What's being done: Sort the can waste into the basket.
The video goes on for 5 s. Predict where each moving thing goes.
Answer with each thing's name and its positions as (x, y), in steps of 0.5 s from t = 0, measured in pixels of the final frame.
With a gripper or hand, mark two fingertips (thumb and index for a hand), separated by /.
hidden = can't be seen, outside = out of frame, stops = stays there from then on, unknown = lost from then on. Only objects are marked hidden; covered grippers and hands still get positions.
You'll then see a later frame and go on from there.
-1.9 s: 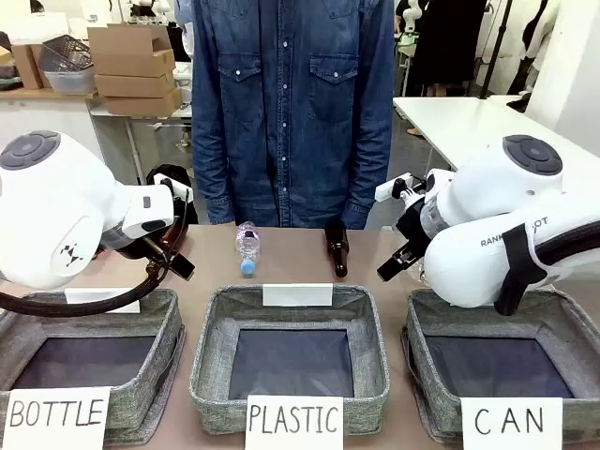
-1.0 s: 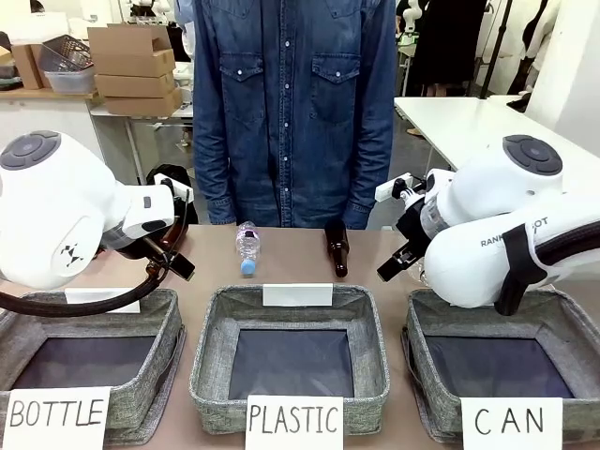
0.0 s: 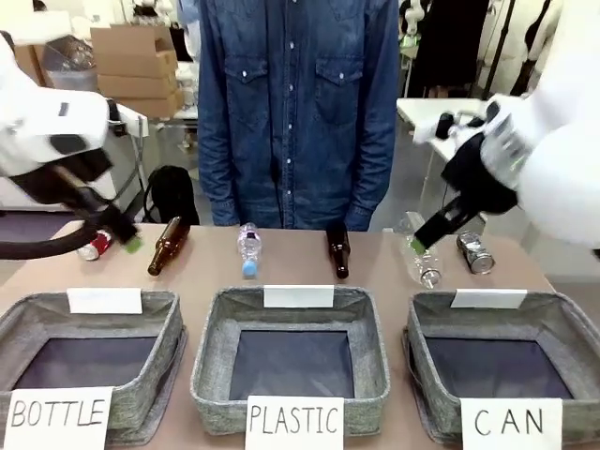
brown glass bottle: (337, 247) (337, 247) (337, 247) (337, 247) (337, 247) (337, 247) (328, 208) (305, 112) (288, 38) (285, 61) (267, 39)
hand on the left: outside outside outside outside outside outside outside outside outside (272, 48)/(280, 88) (255, 18)/(276, 35)
hand on the right: outside outside outside outside outside outside (317, 205)/(324, 208) (311, 114)/(310, 111) (308, 44)/(300, 36) (308, 66)/(297, 58) (311, 143)/(302, 141)
robot's left gripper: (133, 248)/(97, 222) (114, 249)/(78, 218) (82, 236)/(72, 231) outside outside outside outside stops
robot's right gripper: (449, 222)/(414, 244) (464, 205)/(425, 230) (478, 208)/(445, 202) (598, 149)/outside outside outside (598, 199)/(588, 147) outside/(589, 171) (593, 238)/(547, 222) (584, 237)/(540, 223) (522, 240)/(485, 237)

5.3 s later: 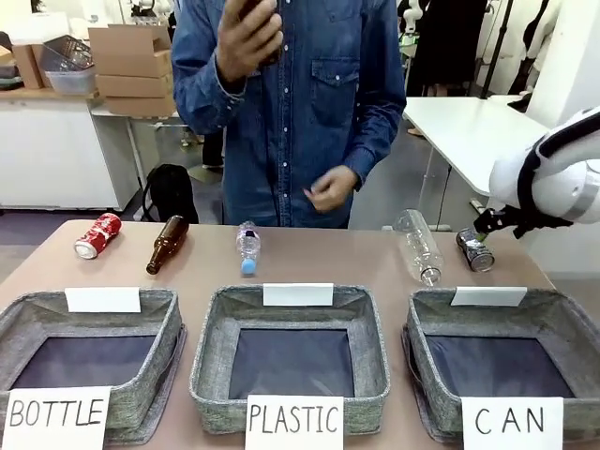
black and green can: (474, 250) (474, 250) (474, 250) (475, 251) (478, 251) (483, 245) (506, 225) (534, 239) (542, 312) (554, 314) (541, 325)
brown glass bottle: (257, 25) (86, 221) (62, 354) stops
small plastic bottle with blue cap: (247, 247) (247, 247) (247, 247) (247, 247) (247, 247) (247, 247) (247, 247) (247, 247) (247, 247) (250, 239) (263, 58)
hand on the left: (246, 0)/(274, 3) (112, 220)/(67, 241) (90, 344)/(41, 374) (171, 235)/(146, 254) (219, 194)/(215, 204) (213, 225)/(207, 235) (214, 225)/(208, 235) (227, 216)/(222, 227) (252, 193)/(251, 206) (264, 224)/(244, 236) (242, 63)/(255, 79)
hand on the right: (312, 189)/(305, 191) (352, 226)/(356, 231) (339, 225)/(347, 229) (335, 228)/(343, 234) (329, 227)/(336, 234) (323, 226)/(330, 233) (321, 226)/(328, 234) (324, 226)/(332, 235) (331, 228)/(338, 236) (337, 228)/(343, 237) (337, 229)/(344, 238)
robot's right gripper: (513, 237)/(478, 238) (495, 235)/(462, 237) (488, 248)/(456, 251) (472, 252)/(468, 252) (477, 252)/(464, 253) (477, 251)/(465, 253) (504, 217)/(489, 218) (515, 237)/(502, 240) (523, 316)/(529, 329) (539, 318)/(549, 333) (538, 308)/(555, 332)

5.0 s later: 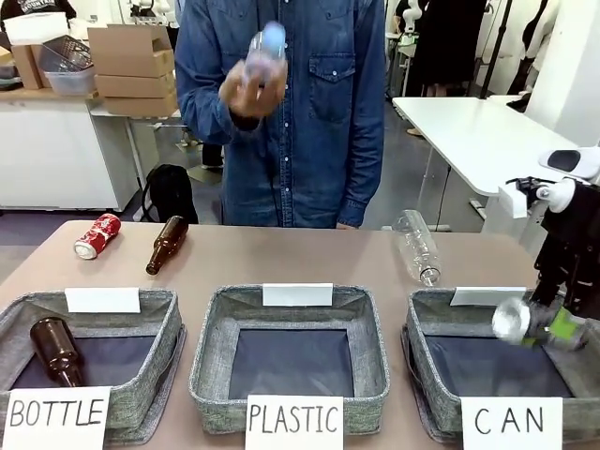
black and green can: (541, 325) (487, 372) (484, 368) stops
small plastic bottle with blue cap: (263, 58) (270, 37) (270, 209) (271, 342) (271, 366) stops
hand on the left: (242, 63)/(255, 79) (247, 45)/(265, 42) (265, 182)/(276, 203) (280, 285)/(284, 318) (276, 293)/(276, 317) (240, 244)/(236, 259) (223, 225)/(217, 237) (221, 225)/(216, 236) (241, 221)/(235, 230) (225, 230)/(216, 238) (185, 247)/(172, 257)
hand on the right: (337, 229)/(344, 238) (337, 229)/(344, 238) (339, 228)/(346, 236) (340, 227)/(347, 235) (338, 227)/(344, 234) (324, 228)/(331, 236) (318, 228)/(326, 237) (322, 226)/(330, 233) (330, 228)/(337, 236) (334, 229)/(341, 238) (335, 229)/(341, 238)
robot's left gripper: outside outside outside outside outside outside outside outside (4, 184)/outside (30, 209)/outside (40, 210)/(2, 213)
robot's right gripper: (538, 308)/(555, 332) (537, 292)/(563, 327) (524, 276)/(538, 294) (501, 204)/(505, 167) (497, 163)/(508, 107) (497, 174)/(506, 119) stops

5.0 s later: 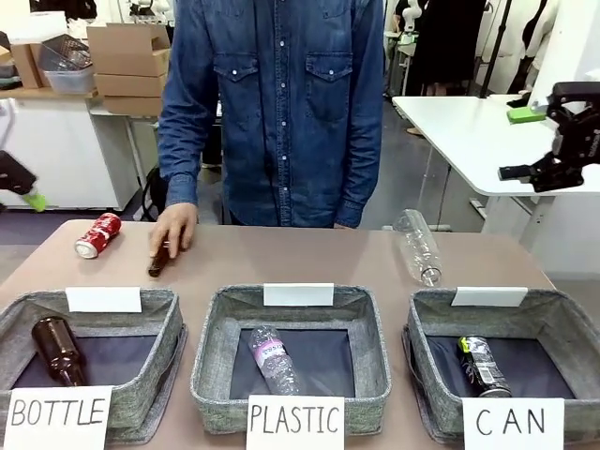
brown glass bottle: (168, 246) (239, 96) (268, 34) (222, 114) (144, 275) (114, 347) stops
hand on the left: (185, 247)/(172, 257) (225, 99)/(233, 87) (244, 32)/(256, 16) (224, 98)/(221, 111) (166, 245)/(161, 277) (141, 288)/(138, 318) (173, 251)/(168, 271) (226, 225)/(219, 234) (220, 226)/(214, 237) (225, 227)/(219, 238) (233, 227)/(227, 238)
hand on the right: (335, 229)/(341, 238) (333, 229)/(339, 238) (332, 229)/(338, 239) (332, 230)/(338, 239) (331, 228)/(338, 237) (329, 226)/(336, 234) (326, 227)/(333, 235) (323, 228)/(330, 237) (322, 228)/(330, 236) (333, 228)/(340, 236) (363, 227)/(380, 235)
robot's left gripper: (40, 210)/(2, 213) (31, 151)/(8, 172) outside (33, 176)/(19, 192) outside outside outside outside (63, 199)/(33, 198) (65, 199)/(35, 198) (105, 218)/(79, 219)

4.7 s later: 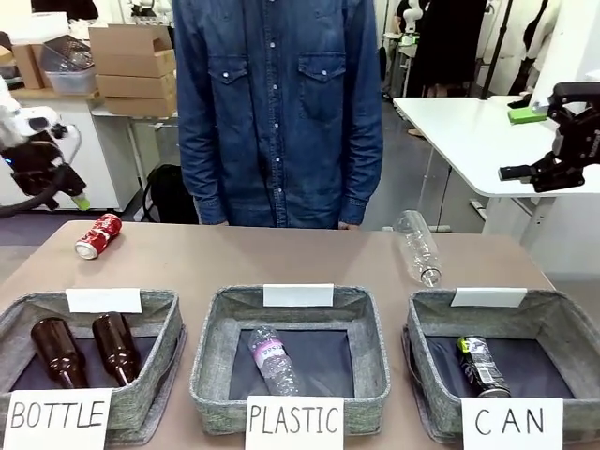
red soda can: (97, 236) (97, 236) (97, 236) (97, 236) (98, 237) (93, 233) (65, 214) (41, 198) (61, 191) (81, 185) (131, 174)
small plastic bottle with blue cap: (275, 364) (275, 364) (275, 364) (275, 364) (275, 364) (275, 364) (273, 364) (267, 366) (264, 366) (260, 366) (257, 367)
large clear plastic bottle: (418, 247) (418, 247) (398, 245) (321, 153) (284, 66) (291, 94) (297, 299) (291, 350) (294, 347) (296, 344) (298, 342)
hand on the right: (338, 228)/(345, 236) (379, 226)/(403, 234) (377, 224)/(410, 237) (328, 141)/(334, 170) (312, 70)/(298, 94) (317, 96)/(314, 113) (302, 265)/(336, 298) (281, 319)/(307, 350) (301, 285)/(320, 307) (321, 252)/(332, 263) (333, 225)/(340, 229)
robot's left gripper: (80, 208)/(51, 207) (110, 223)/(85, 224) (113, 233)/(88, 234) (104, 237)/(98, 237) (103, 238)/(100, 239) (106, 238)/(96, 238) (76, 214)/(67, 216) (42, 205)/(40, 205) (40, 232)/(41, 228) (43, 224)/(43, 220) (132, 179)/(131, 171)

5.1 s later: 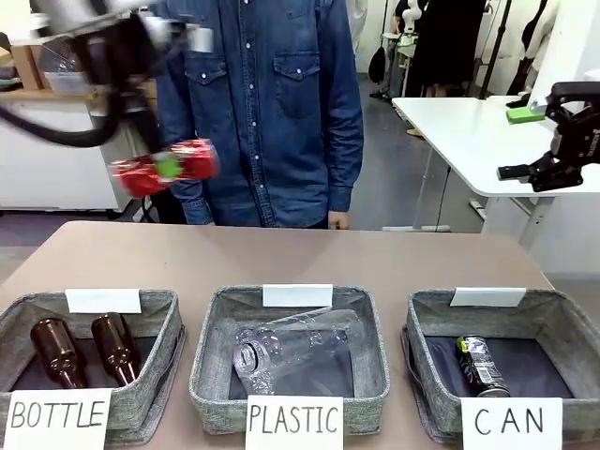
red soda can: (165, 168) (215, 159) (209, 154) (209, 154) (210, 154) (211, 155) (274, 168) (403, 214) (474, 274) (483, 308) (469, 348)
hand on the left: (215, 228)/(209, 238) (217, 227)/(211, 238) (224, 227)/(218, 238) (234, 227)/(227, 238) (233, 227)/(227, 238) (233, 228)/(226, 238) (232, 229)/(226, 239) (232, 230)/(227, 240) outside outside outside
robot's left gripper: (166, 175)/(165, 167) (222, 165)/(220, 160) (216, 159)/(214, 154) (216, 160)/(214, 155) (217, 160)/(215, 155) (217, 161)/(216, 156) (257, 163)/(254, 157) (425, 219)/(419, 207) (481, 294)/(478, 280) (491, 306)/(488, 289) (492, 306)/(489, 283)
robot's right gripper: (500, 172)/(508, 118) (499, 172)/(508, 118) (499, 172)/(508, 118) (499, 172)/(508, 118) (504, 167)/(515, 111) (515, 164)/(533, 106) (520, 190)/(530, 135) outside outside outside outside

